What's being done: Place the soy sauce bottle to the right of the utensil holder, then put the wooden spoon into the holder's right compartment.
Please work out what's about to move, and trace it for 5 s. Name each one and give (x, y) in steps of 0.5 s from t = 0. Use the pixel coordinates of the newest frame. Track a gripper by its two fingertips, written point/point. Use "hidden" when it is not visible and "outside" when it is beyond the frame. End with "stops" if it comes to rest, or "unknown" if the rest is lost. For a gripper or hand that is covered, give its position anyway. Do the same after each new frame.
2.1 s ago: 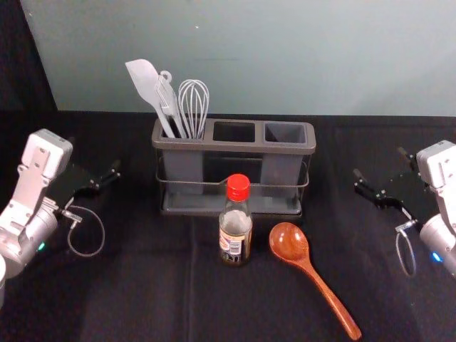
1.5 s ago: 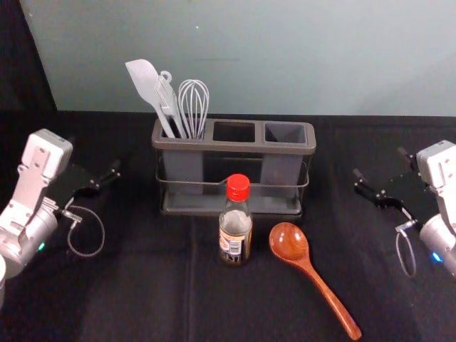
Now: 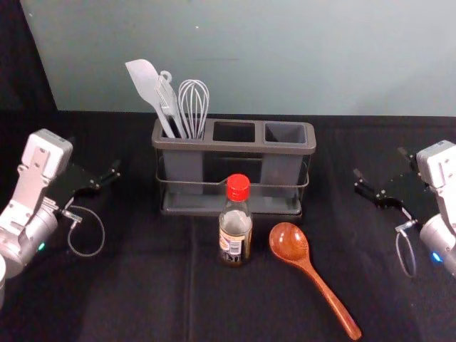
robot's right gripper: (356, 175)/(398, 153) (365, 169)/(409, 147) (374, 184)/(417, 158) (349, 223)/(384, 186) (248, 235)/(273, 192) (233, 228)/(259, 187) (221, 213)/(248, 175) (213, 209)/(241, 172) (210, 207)/(238, 169) (210, 206)/(237, 168) (215, 197)/(231, 175)

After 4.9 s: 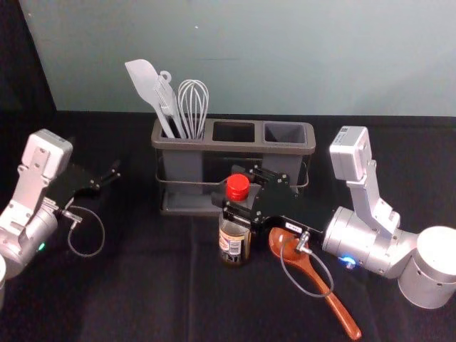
soy sauce bottle with red cap: (236, 222) (236, 222) (247, 223) (336, 205) (355, 184) (348, 172) (338, 163) stops
robot's right gripper: (214, 199)/(232, 174) (218, 194)/(229, 179) (231, 194)/(242, 178) (340, 174)/(354, 161) (349, 151)/(364, 140) (339, 135)/(353, 126) (329, 131)/(343, 122) (327, 132)/(340, 124) (323, 134)/(344, 121) (317, 139)/(352, 117) (327, 133)/(364, 109)

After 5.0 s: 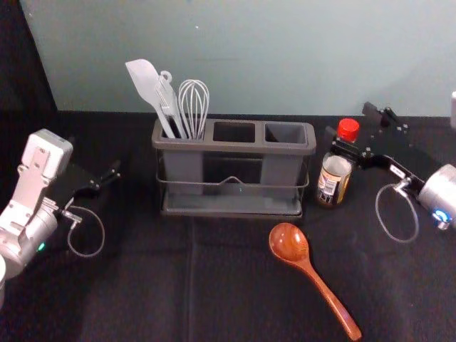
wooden spoon: (311, 273) (311, 273) (311, 273) (311, 273) (311, 273) (311, 273) (311, 273) (311, 273) (310, 263) (308, 240) (307, 190)
robot's right gripper: (327, 133)/(364, 109) (317, 170)/(353, 137) (277, 242)/(307, 210) (278, 255)/(307, 226) (276, 258)/(306, 230) (271, 260)/(300, 232) (267, 257)/(296, 229) (268, 256)/(295, 230) (269, 255)/(294, 231) (266, 226)/(292, 201) (267, 158)/(299, 133)

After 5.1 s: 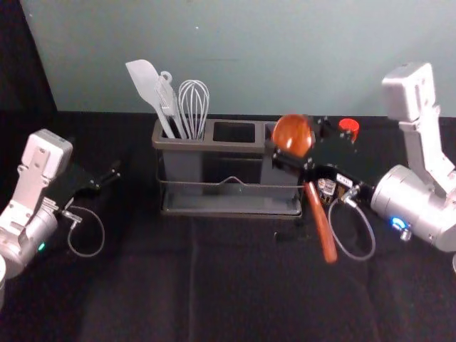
wooden spoon: (307, 179) (312, 110) (301, 59) (292, 43) (286, 53) (283, 72) (279, 90) (280, 116) (281, 130) (279, 133) (276, 133)
robot's right gripper: (269, 145)/(301, 120) (277, 68)/(317, 45) (269, 16)/outside (261, 3)/outside (254, 14)/outside (250, 23)/(288, 3) (248, 51)/(285, 30) (251, 85)/(286, 64) (256, 99)/(290, 79) (253, 101)/(294, 77) (253, 97)/(295, 72)

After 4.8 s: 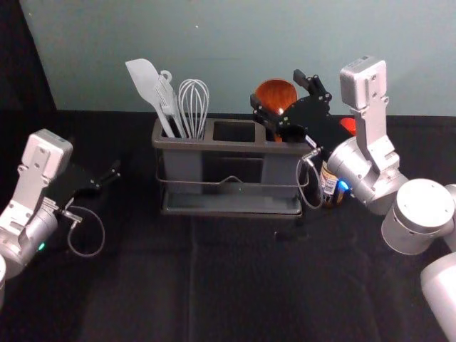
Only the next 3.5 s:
robot's right gripper: (253, 101)/(294, 77) (258, 90)/(303, 65) (282, 112)/(327, 86) (299, 180)/(337, 152) (287, 218)/(320, 190) (279, 226)/(310, 198) stops

